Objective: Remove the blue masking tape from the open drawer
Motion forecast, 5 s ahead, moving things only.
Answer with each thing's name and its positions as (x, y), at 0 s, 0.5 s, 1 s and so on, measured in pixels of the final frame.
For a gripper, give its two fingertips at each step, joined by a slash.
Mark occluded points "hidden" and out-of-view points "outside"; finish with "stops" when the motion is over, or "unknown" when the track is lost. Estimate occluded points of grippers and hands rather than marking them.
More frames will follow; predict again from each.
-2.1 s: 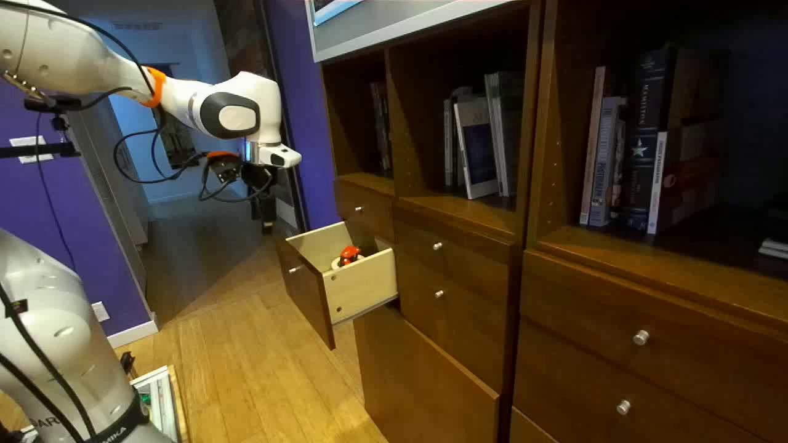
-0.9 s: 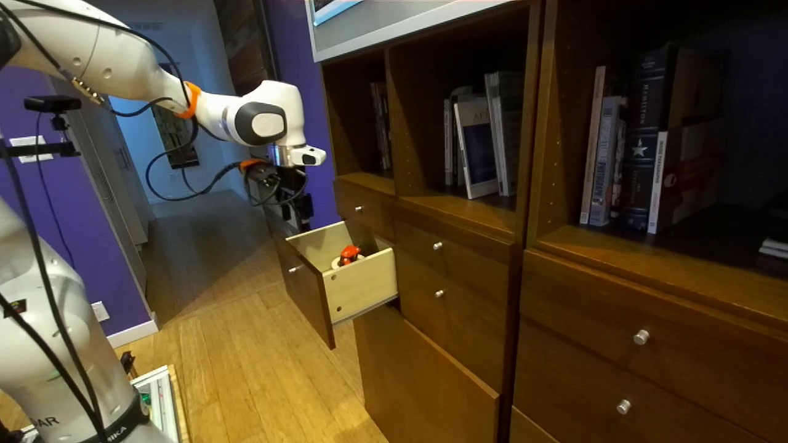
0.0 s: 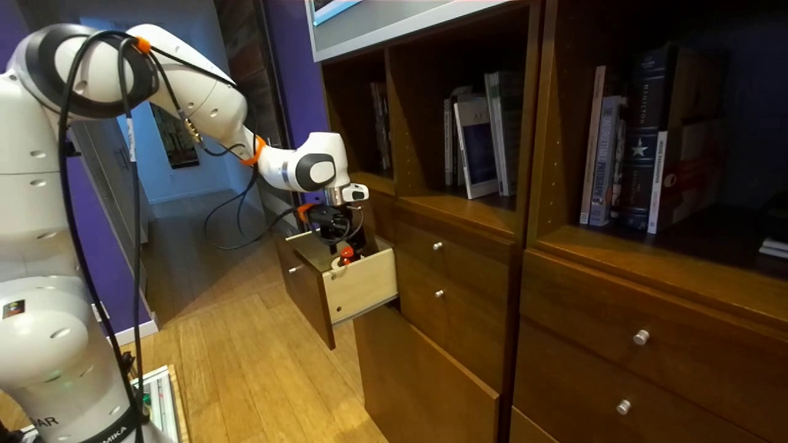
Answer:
gripper: (357, 260)/(336, 254) (361, 264)/(340, 258) (362, 267)/(339, 262) (364, 268)/(339, 266) (359, 271)/(333, 269) (352, 270)/(325, 268) (350, 269)/(324, 267) (347, 276)/(322, 272) (340, 276)/(316, 269) (343, 279)/(319, 272) (346, 282)/(325, 276)

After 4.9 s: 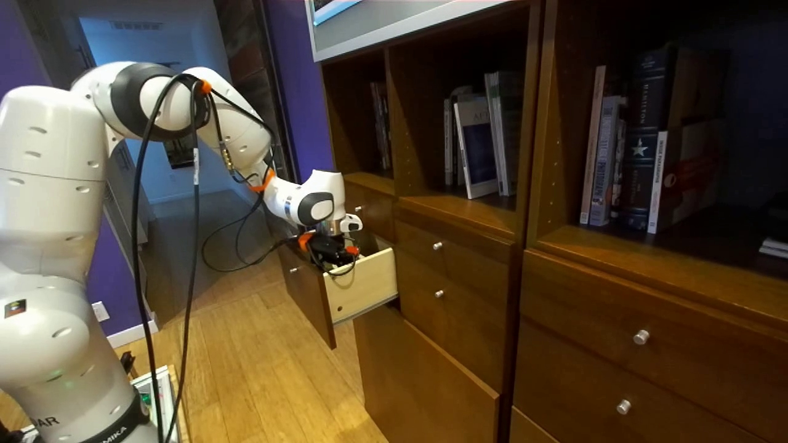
gripper: (345, 283)/(324, 276) (351, 280)/(332, 273) (353, 274)/(337, 267) (353, 273)/(335, 267) (353, 272)/(332, 267) (351, 273)/(329, 269) (343, 281)/(321, 277) (342, 282)/(321, 278) (340, 286)/(319, 282) (340, 288)/(326, 285) (336, 288)/(333, 287)

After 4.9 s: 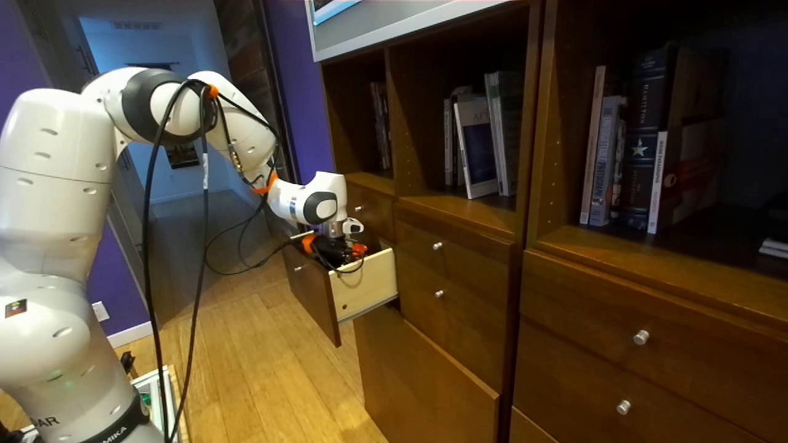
blue masking tape roll: hidden hidden hidden hidden hidden (343, 257) (329, 249) (329, 232) (336, 212) (346, 193) (356, 175)
gripper: (336, 288)/(332, 287) (336, 288)/(333, 287) (340, 280)/(337, 279) (340, 267)/(337, 266) (339, 255)/(336, 255) (333, 259)/(329, 258) (316, 251)/(312, 251) (316, 232)/(312, 232) (320, 207)/(316, 207) (331, 186)/(327, 186) (344, 173)/(340, 174)

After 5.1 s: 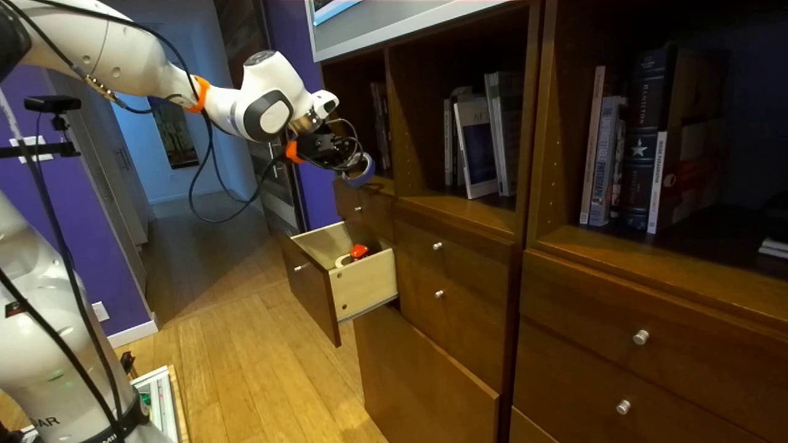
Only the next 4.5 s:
blue masking tape roll: (358, 170) (364, 169) (370, 169) (375, 170) (377, 174) (379, 179) stops
gripper: (347, 171)/(343, 172) (356, 173)/(352, 174) (361, 175)/(358, 176) (367, 172)/(364, 173) (370, 172)/(362, 177) (375, 166)/(355, 178) (370, 156)/(347, 168) (351, 165)/(329, 170) (334, 193)/(314, 192) (322, 210)/(303, 204)

